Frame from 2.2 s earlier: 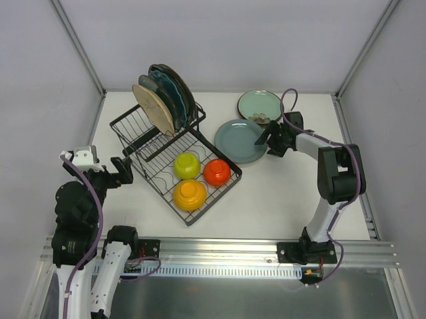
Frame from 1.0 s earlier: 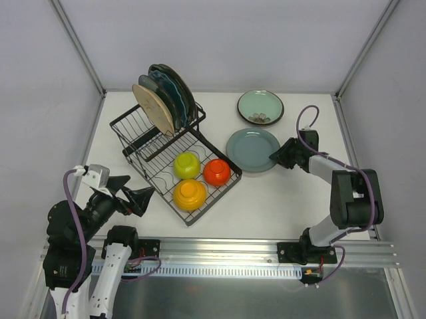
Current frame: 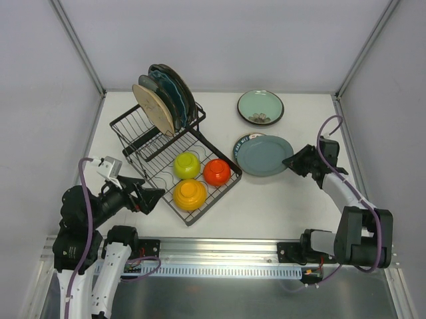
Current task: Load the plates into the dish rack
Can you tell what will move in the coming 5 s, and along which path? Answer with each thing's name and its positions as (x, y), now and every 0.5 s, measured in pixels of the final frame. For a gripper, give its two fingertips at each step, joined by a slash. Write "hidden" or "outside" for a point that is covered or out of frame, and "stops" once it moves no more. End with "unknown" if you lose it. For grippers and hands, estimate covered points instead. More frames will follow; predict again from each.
grey-blue plate: (266, 156) (267, 156) (268, 153) (269, 148) (266, 149) (261, 155) (253, 166) (251, 171) (249, 174) (247, 177) (234, 174)
robot's left gripper: (145, 179)/(164, 188) (146, 170)/(165, 177) (147, 164)/(165, 170) (152, 157)/(169, 162) (182, 154)/(202, 164) (219, 162)/(237, 186) (231, 176)/(243, 203) (239, 179)/(245, 202) (242, 188)/(244, 197) (242, 194)/(242, 195) (232, 194)/(233, 195)
robot's right gripper: (283, 161)/(285, 163) (285, 157)/(286, 158) (286, 156)/(287, 157) (290, 147)/(291, 148) (288, 148)/(289, 149) (283, 155)/(284, 156) (277, 163)/(278, 164) (275, 168)/(276, 169) (275, 169)/(276, 170) (274, 170)/(277, 173) (272, 159)/(282, 169)

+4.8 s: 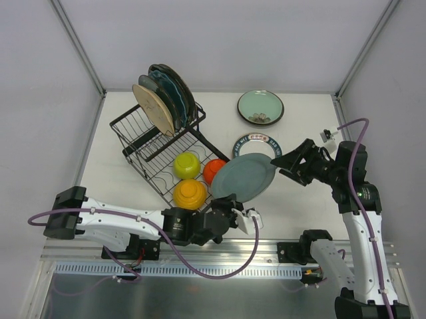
grey-blue plate: (244, 178) (223, 169) (202, 157) (199, 158) (186, 148) (168, 132) (139, 105) (125, 100) (134, 98) (142, 102) (141, 106)
robot's left gripper: (236, 195)/(237, 196) (218, 189)/(219, 190) (201, 172)/(202, 172) (203, 173)/(204, 173) (189, 156)/(190, 156) (166, 142)/(167, 142) (139, 119)/(141, 119) (129, 111)/(131, 111) (146, 107)/(148, 107) (154, 113)/(155, 112) (152, 111)/(153, 110)
robot's right gripper: (272, 161)/(280, 170) (273, 157)/(286, 166) (275, 159)/(288, 167) (275, 161)/(288, 169) (275, 161)/(289, 169) (275, 160)/(289, 169) (274, 162)/(288, 171) stops

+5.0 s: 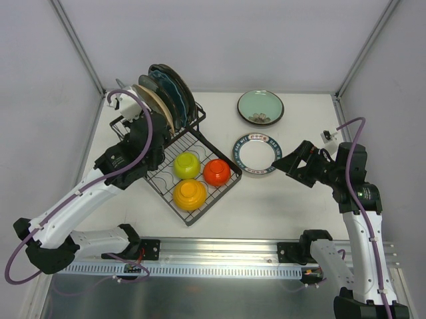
grey-blue plate: (141, 106) (137, 99) (144, 109) (144, 112) (145, 112) (149, 109) stops
robot's left gripper: (153, 112)/(154, 111) (150, 102)/(152, 101) (157, 111)/(158, 111) (157, 115)/(159, 114) (155, 113)/(162, 108) (154, 104)/(164, 99) (158, 101)/(173, 93) (152, 103)/(175, 93) (151, 107)/(180, 100) (119, 107)/(148, 100) (87, 121)/(112, 108)

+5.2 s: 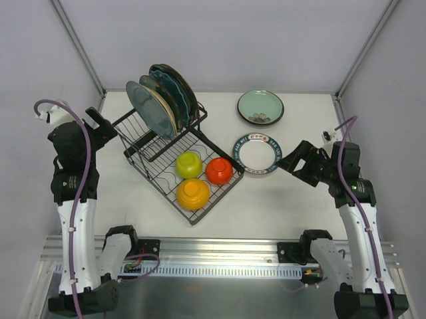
white plate with lettered teal rim: (258, 154) (258, 154) (258, 154) (258, 154) (266, 154) (273, 156) (256, 152) (239, 148) (220, 144) (177, 130) (137, 116)
robot's left gripper: (84, 135)/(107, 120) (85, 168)/(109, 153) (90, 181)/(115, 169) (93, 183)/(117, 171) stops
robot's right gripper: (277, 163)/(293, 173) (274, 162)/(287, 175) (271, 159)/(283, 171) (275, 158)/(279, 162) (286, 159)/(287, 160) (296, 157)/(297, 158) (303, 140)/(304, 140) (285, 137)/(286, 137) (246, 132)/(247, 131) (200, 116)/(201, 115) (160, 105)/(161, 105)

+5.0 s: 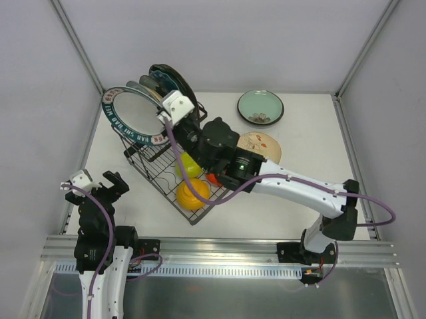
white plate with lettered teal rim: (137, 116) (136, 101) (140, 104) (143, 112) (146, 114) (145, 115) stops
robot's right gripper: (160, 105)/(161, 105) (148, 97)/(149, 96) (152, 101)/(153, 100) (154, 108)/(155, 108) (157, 109)/(158, 109) (155, 111)/(155, 110) (149, 119)/(157, 114) (149, 115)/(163, 106) (165, 114)/(192, 101) (231, 120)/(261, 117) (286, 145)/(310, 153)

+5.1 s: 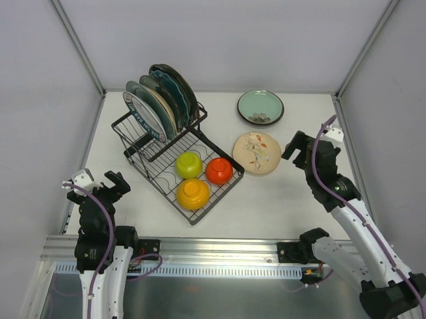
beige plate with bird pattern: (257, 153) (257, 153) (257, 153) (257, 153) (259, 153) (268, 152) (280, 149) (260, 156) (213, 166) (168, 157) (139, 125)
robot's right gripper: (288, 146)/(311, 155) (283, 157)/(299, 170) (275, 161)/(287, 175) (270, 160)/(275, 168) (269, 161)/(269, 162) (283, 163)/(283, 163) (304, 153)/(304, 153) (284, 156)/(284, 156) (238, 166)/(239, 166) (193, 147)/(194, 147) (164, 119)/(164, 119)

